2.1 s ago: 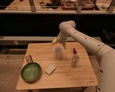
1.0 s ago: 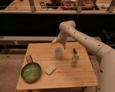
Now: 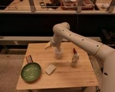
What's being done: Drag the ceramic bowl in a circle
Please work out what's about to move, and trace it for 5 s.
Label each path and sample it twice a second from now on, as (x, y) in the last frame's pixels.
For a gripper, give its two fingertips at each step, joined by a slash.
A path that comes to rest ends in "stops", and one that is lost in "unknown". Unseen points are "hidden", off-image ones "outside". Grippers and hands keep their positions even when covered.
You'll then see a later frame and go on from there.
green ceramic bowl: (31, 72) (31, 72) (31, 72) (31, 72) (31, 72) (31, 72) (31, 72) (31, 72) (31, 72) (31, 69) (37, 67)
robot's right gripper: (59, 51)/(46, 49) (47, 57)/(34, 59) (46, 58)/(33, 62) (46, 58)/(34, 62) (46, 59)/(35, 62) (45, 61)/(35, 64) (43, 63)/(35, 66) (42, 64)/(35, 67) (41, 65)/(37, 67) (39, 63)/(39, 64) (46, 62)/(45, 62)

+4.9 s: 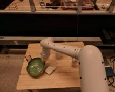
green ceramic bowl: (36, 67) (40, 70) (37, 77) (31, 76) (33, 68) (39, 67) (40, 73) (33, 75) (30, 73) (34, 67) (40, 69)
white sponge: (50, 69) (52, 70) (53, 71) stops
robot's right gripper: (45, 62)/(44, 62) (50, 65)/(50, 65) (44, 70)/(44, 70) (38, 70)/(37, 70) (39, 60)/(39, 61) (49, 60)/(48, 61) (48, 65)/(47, 65) (40, 69)/(39, 70) (37, 65)/(36, 65) (42, 61)/(42, 62) (50, 65)/(49, 65)

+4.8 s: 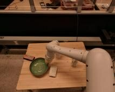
green ceramic bowl: (39, 67) (42, 72) (35, 79) (30, 74) (33, 67) (34, 72) (36, 76) (31, 78) (36, 72) (41, 65) (43, 73)
robot's right gripper: (48, 63)/(47, 63) (52, 67)/(51, 67) (44, 71)/(43, 72) (39, 67)/(38, 68) (41, 62)/(41, 62) (49, 63)/(48, 63) (48, 69)/(47, 69) (39, 70)/(39, 71) (40, 64)/(39, 65) (49, 61)/(48, 61) (51, 67)/(51, 67)

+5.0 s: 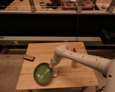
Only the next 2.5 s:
green ceramic bowl: (43, 73) (38, 81) (34, 76) (31, 71) (38, 70) (43, 70)
robot's right gripper: (51, 67)/(51, 67) (46, 72)/(45, 72) (40, 70)/(40, 70) (40, 65)/(39, 65) (48, 65)/(47, 65) (52, 67)/(52, 68)

